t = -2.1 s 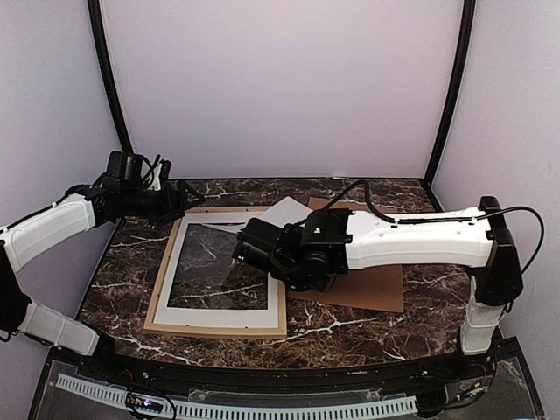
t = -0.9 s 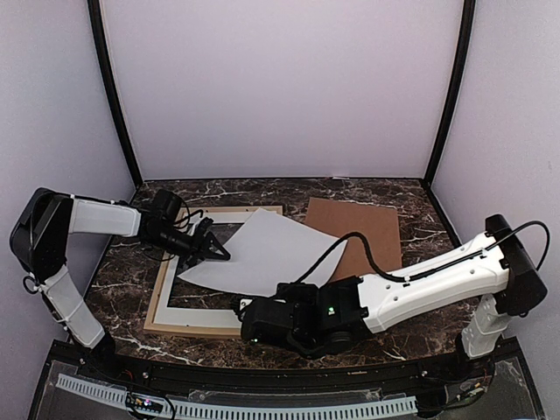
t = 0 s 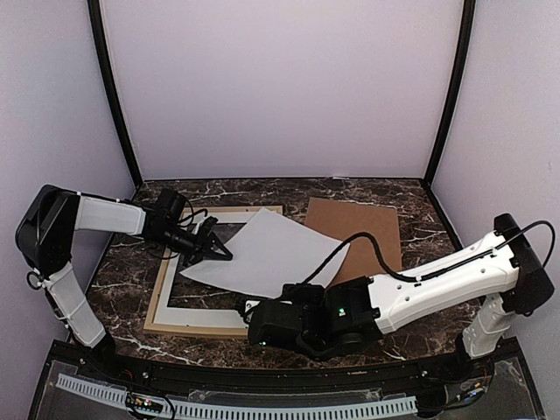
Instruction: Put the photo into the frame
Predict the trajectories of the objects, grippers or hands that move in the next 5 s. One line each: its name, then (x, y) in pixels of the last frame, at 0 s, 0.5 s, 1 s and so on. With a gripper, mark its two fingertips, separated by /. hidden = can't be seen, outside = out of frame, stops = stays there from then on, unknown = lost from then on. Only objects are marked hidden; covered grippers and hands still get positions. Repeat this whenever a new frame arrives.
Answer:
white photo sheet: (266, 255) (267, 259) (267, 261) (256, 252) (232, 249) (225, 255) (223, 261) stops
robot's left gripper: (225, 265)/(232, 258) (224, 265)/(231, 258) (228, 262)/(228, 262) (225, 249)/(225, 249) (194, 234)/(194, 234) (181, 244)/(181, 244) (181, 254)/(181, 254) (180, 257)/(180, 257) (179, 259)/(180, 259) (175, 262)/(183, 257) (169, 269)/(184, 262)
robot's right gripper: (287, 294)/(287, 294) (289, 302)/(289, 302) (289, 304)/(289, 304) (290, 317)/(293, 293) (304, 309)/(315, 277) (331, 259)/(355, 238) (337, 250)/(363, 237) (337, 253)/(363, 241) stops

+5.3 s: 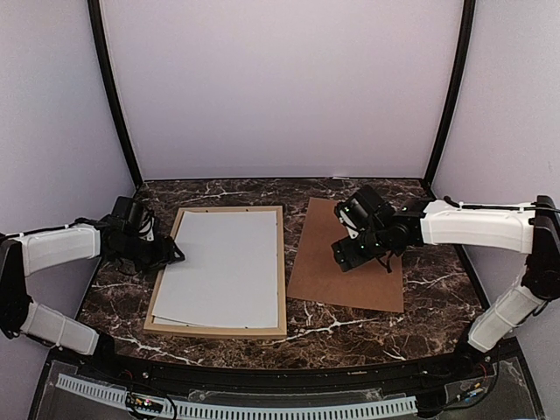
robot's left gripper: (166, 265)/(183, 258) (161, 244)/(182, 236) (215, 228)/(237, 224) (288, 234)/(311, 239) (298, 253)/(321, 263) (292, 249)/(316, 259) (295, 253)/(319, 260) (296, 253)/(321, 258) (296, 253)/(322, 257) (301, 253)/(322, 253) (303, 263)/(322, 261)
robot's right gripper: (337, 257)/(362, 245) (343, 252)/(375, 241) (381, 250)/(411, 252) (390, 261)/(417, 268) (388, 264)/(413, 272) (386, 263)/(410, 272) (380, 259)/(400, 269) (381, 259)/(403, 270) (379, 259)/(402, 269) (382, 259)/(403, 269) (386, 260)/(407, 268)

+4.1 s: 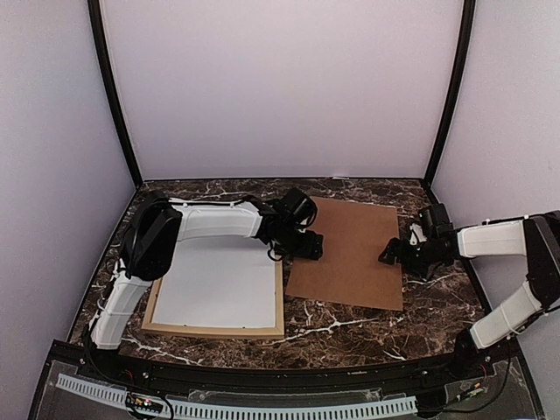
white photo sheet: (220, 266) (220, 266) (220, 266) (219, 266) (217, 266) (212, 265) (202, 264) (196, 263) stops
wooden picture frame: (220, 266) (220, 266) (220, 266) (219, 266) (217, 266) (212, 265) (202, 264) (196, 263) stops
brown backing board: (348, 251) (350, 254) (351, 256) (341, 256) (333, 255) (333, 255) (333, 255) (333, 255) (332, 255) (331, 257) (327, 255)
robot's left gripper: (297, 252)/(322, 256) (301, 254)/(323, 254) (304, 264)/(322, 262) (321, 246)/(336, 241) (310, 237)/(328, 234) (292, 259)/(313, 260) (279, 254)/(300, 256) (268, 253)/(291, 256) (272, 256)/(296, 256) (279, 258)/(301, 256) (277, 257)/(299, 254)
robot's right gripper: (379, 259)/(401, 269) (382, 259)/(404, 269) (386, 261)/(407, 268) (377, 264)/(396, 270) (371, 267)/(390, 272) (372, 266)/(393, 272) (372, 266)/(395, 272) (372, 264)/(395, 271) (367, 257)/(389, 264) (366, 256)/(385, 264) (369, 260)/(383, 269)

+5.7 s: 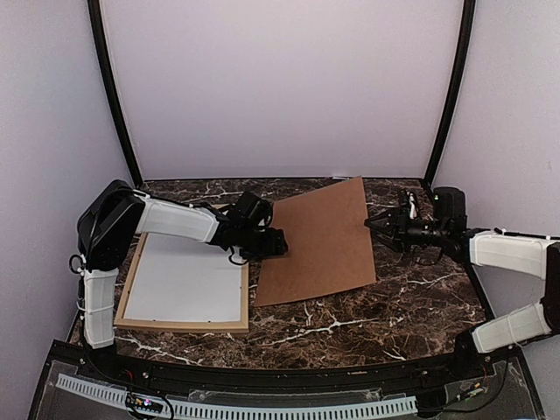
brown backing board: (318, 242) (308, 237) (301, 231) (291, 224) (282, 218) (270, 216) (261, 217) (252, 218) (245, 221) (245, 230) (253, 236)
robot's left gripper: (267, 253)/(289, 251) (274, 250)/(296, 245) (273, 245)/(295, 239) (269, 234)/(291, 228) (262, 219)/(284, 212) (238, 187)/(259, 177) (239, 178)/(260, 167) (241, 176)/(261, 164) (228, 181)/(243, 175) (214, 196)/(223, 193) (218, 212)/(222, 210)
robot's right gripper: (364, 224)/(370, 234) (353, 213)/(356, 222) (341, 200)/(343, 209) (318, 185)/(320, 193) (288, 170)/(290, 178) (268, 179)/(272, 187) (261, 181)/(265, 190) (253, 192)/(257, 202) (256, 202)/(260, 211) (265, 221)/(270, 230) (269, 227)/(274, 236)

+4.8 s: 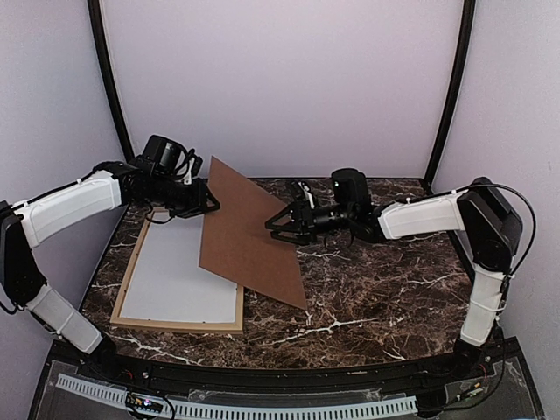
white photo sheet: (187, 263) (187, 263) (187, 263) (187, 263) (187, 263) (187, 263) (187, 263) (191, 263) (233, 264) (247, 267) (248, 267)
wooden picture frame: (187, 263) (187, 263) (187, 263) (187, 263) (187, 263) (187, 263) (187, 263) (191, 263) (233, 264) (247, 267) (248, 267)
brown backing board: (250, 234) (260, 241) (246, 232) (213, 206) (182, 183) (174, 175) (173, 173) (174, 176) (183, 185) (218, 216) (233, 237)
robot's left gripper: (213, 208)/(219, 206) (227, 214)/(228, 213) (205, 208)/(205, 208) (158, 181)/(158, 181) (131, 159)/(131, 159) (129, 158)/(129, 158) (128, 156)/(128, 156) (129, 160)/(129, 160) (136, 167)/(136, 167) (167, 195)/(167, 195) (183, 224)/(184, 224)
robot's right gripper: (267, 225)/(272, 234) (275, 235)/(281, 244) (295, 219)/(304, 227) (297, 231)/(312, 236) (257, 253)/(276, 253) (234, 263)/(254, 261) (237, 268)/(252, 265) (242, 265)/(253, 264) (290, 259)/(299, 259) (309, 257)/(323, 259) (324, 233)/(340, 236)

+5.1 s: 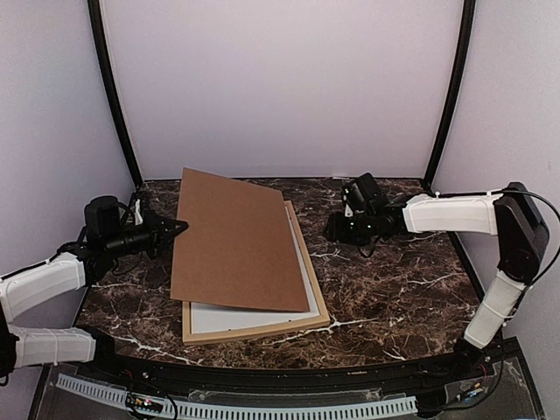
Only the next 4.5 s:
brown backing board: (237, 242) (240, 246) (244, 251) (247, 252) (248, 253) (248, 256) (248, 260) (248, 262) (249, 265) (249, 267)
robot's left gripper: (186, 225)/(186, 225) (192, 232)/(192, 231) (197, 236)/(197, 235) (200, 236)/(200, 236) (201, 237)/(201, 237) (203, 247)/(205, 241) (203, 259)/(210, 247) (202, 266)/(212, 254) (196, 270)/(208, 259) (189, 267)/(203, 257)
robot's right gripper: (325, 233)/(341, 236) (329, 237)/(346, 240) (331, 240)/(347, 243) (331, 241)/(347, 244) (331, 242)/(347, 245) (329, 242)/(345, 245) (327, 242)/(343, 245) (325, 243)/(340, 246) (325, 248)/(340, 251) (325, 249)/(343, 252)

